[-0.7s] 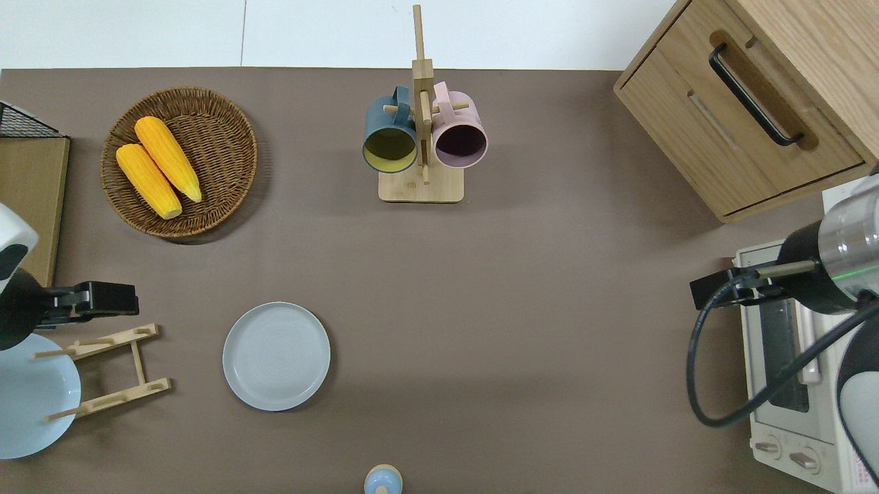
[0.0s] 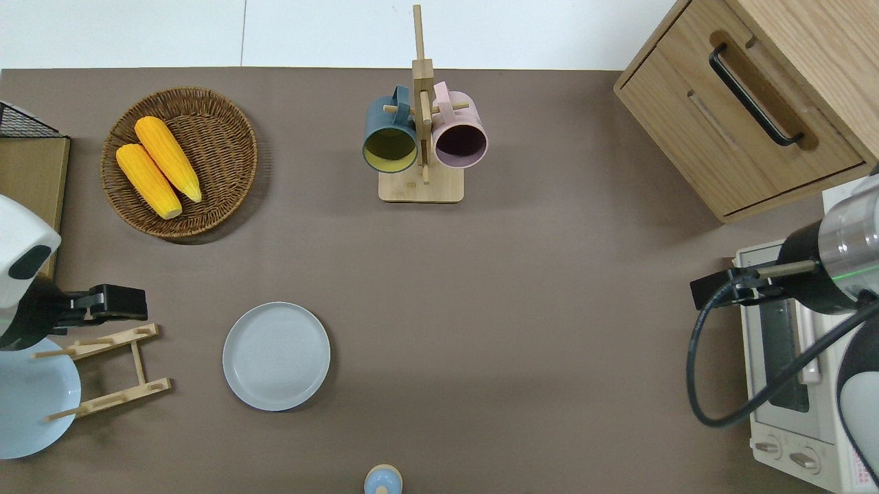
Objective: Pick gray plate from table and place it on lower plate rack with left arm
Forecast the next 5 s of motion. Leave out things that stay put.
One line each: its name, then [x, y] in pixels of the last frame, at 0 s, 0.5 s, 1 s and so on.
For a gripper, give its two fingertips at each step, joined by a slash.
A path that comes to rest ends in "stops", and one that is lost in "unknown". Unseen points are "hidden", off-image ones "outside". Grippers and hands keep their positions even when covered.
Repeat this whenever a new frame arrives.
gray plate: [276, 355] [276, 355] [276, 355] [276, 353] [276, 345] [272, 335] [222, 332] [121, 361] [73, 373] [92, 372] [99, 375]
left gripper: [144, 296]/[146, 313] [184, 314]/[185, 328] [225, 332]/[225, 344] [250, 343]/[250, 352] [245, 338]/[245, 346] [235, 330]/[235, 338] [181, 321]/[181, 330] [89, 339]/[89, 349] [51, 342]/[51, 351] [77, 333]/[77, 342] [88, 334]/[88, 343]

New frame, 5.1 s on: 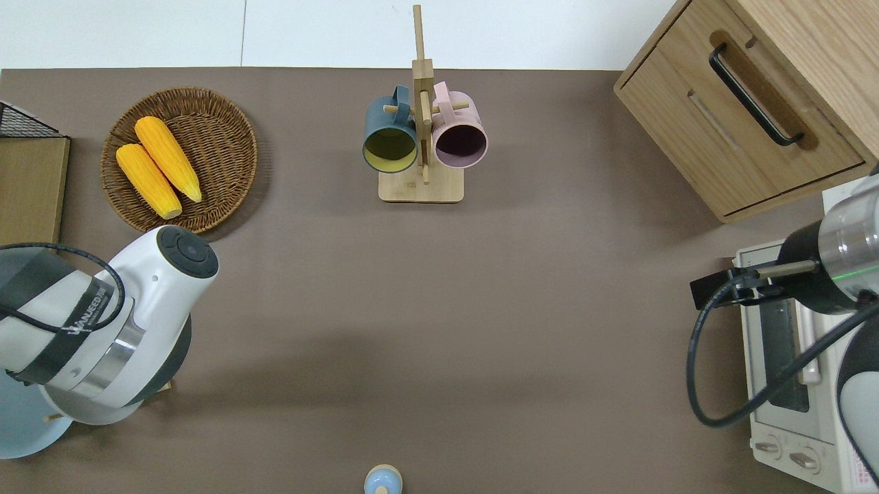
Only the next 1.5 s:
left gripper: [88, 335]/[88, 344] [140, 319]/[143, 333] [166, 300]/[172, 318] [133, 316]/[133, 332]

